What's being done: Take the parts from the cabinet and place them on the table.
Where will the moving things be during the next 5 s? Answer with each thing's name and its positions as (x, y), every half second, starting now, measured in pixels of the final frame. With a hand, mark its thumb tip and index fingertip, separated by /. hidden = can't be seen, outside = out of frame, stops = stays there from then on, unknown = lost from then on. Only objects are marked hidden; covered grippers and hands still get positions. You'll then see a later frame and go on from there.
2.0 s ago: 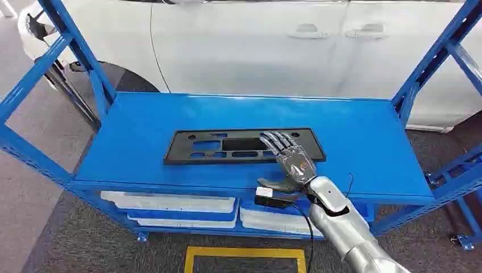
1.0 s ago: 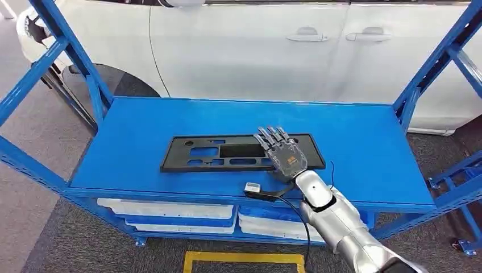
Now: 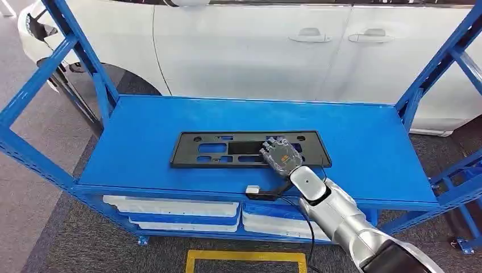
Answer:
black license plate holder: (251, 149) (249, 150) (242, 134) (273, 59) (303, 90) (304, 116) (297, 125) (292, 138) (296, 147) (286, 138) (282, 136)
right robot hand: (270, 161)/(261, 151) (270, 162)/(261, 152) (267, 149)/(261, 136) (275, 113)/(296, 93) (290, 149)/(317, 125) (289, 177)/(313, 152) (286, 185)/(310, 159) (284, 197)/(306, 173) (288, 206)/(310, 180) (283, 196)/(303, 169) (281, 194)/(300, 167)

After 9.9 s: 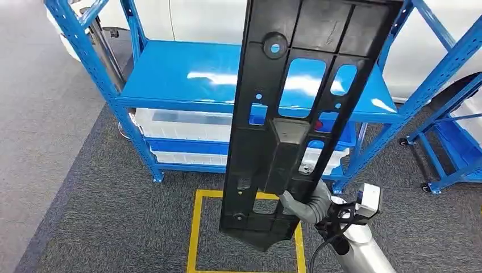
black license plate holder: (291, 133) (291, 134) (291, 134) (293, 132) (294, 130) (295, 128) (293, 130) (292, 132) (291, 133) (292, 133) (307, 137)
right robot hand: (283, 194)/(305, 168) (285, 195)/(307, 169) (283, 195)/(305, 169) (284, 193)/(305, 168) (285, 191)/(307, 165) (286, 189)/(308, 164) (285, 191)/(307, 165) (284, 192)/(306, 167) (282, 192)/(306, 167) (285, 193)/(308, 167) (294, 198)/(318, 175)

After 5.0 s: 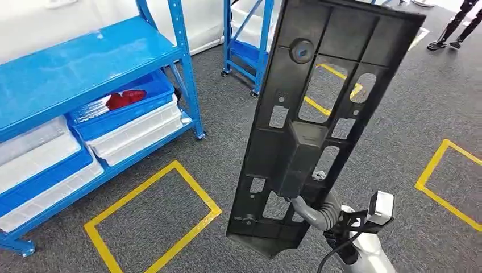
black license plate holder: (307, 137) (325, 146) (343, 155) (361, 164) (362, 170) (363, 172) (364, 173) (364, 173) (364, 173) (364, 171) (364, 168)
right robot hand: (294, 198)/(318, 175) (305, 208)/(333, 184) (316, 217)/(349, 192) (327, 227)/(364, 201) (327, 234)/(365, 208) (328, 236)/(366, 210) (329, 237)/(367, 211) (329, 237)/(367, 211) (329, 237)/(367, 211) (329, 237)/(367, 210) (328, 233)/(367, 207)

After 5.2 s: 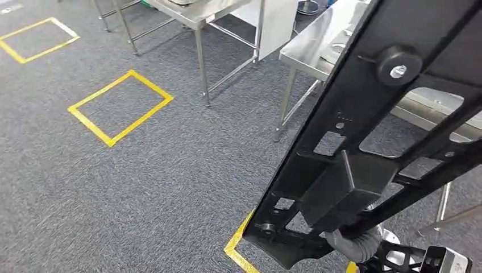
black license plate holder: (364, 167) (364, 162) (364, 158) (364, 155) (366, 154) (373, 150) (374, 151) (374, 148) (373, 148) (373, 150) (375, 154)
right robot hand: (328, 232)/(368, 206) (328, 228)/(368, 202) (328, 225)/(368, 199) (327, 222)/(368, 196) (328, 222)/(368, 197) (331, 220)/(371, 194) (331, 219)/(372, 195) (331, 217)/(370, 193) (330, 218)/(369, 194) (329, 220)/(369, 196) (328, 225)/(370, 201)

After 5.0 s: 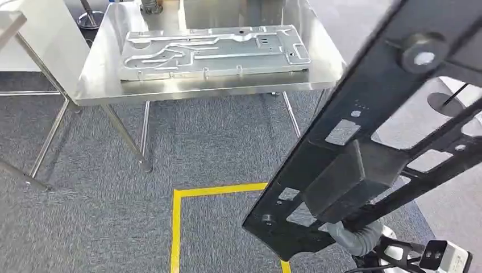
black license plate holder: (375, 154) (372, 154) (366, 155) (362, 153) (359, 140) (360, 127) (357, 125) (343, 123) (327, 102) (311, 75) (285, 57)
right robot hand: (328, 225)/(370, 201) (327, 225)/(368, 201) (324, 225)/(365, 200) (324, 224)/(364, 198) (322, 212)/(361, 185) (322, 201)/(360, 175) (321, 195)/(358, 172) (315, 183)/(352, 163) (308, 157)/(339, 144) (302, 127)/(326, 122) (287, 110)/(308, 104)

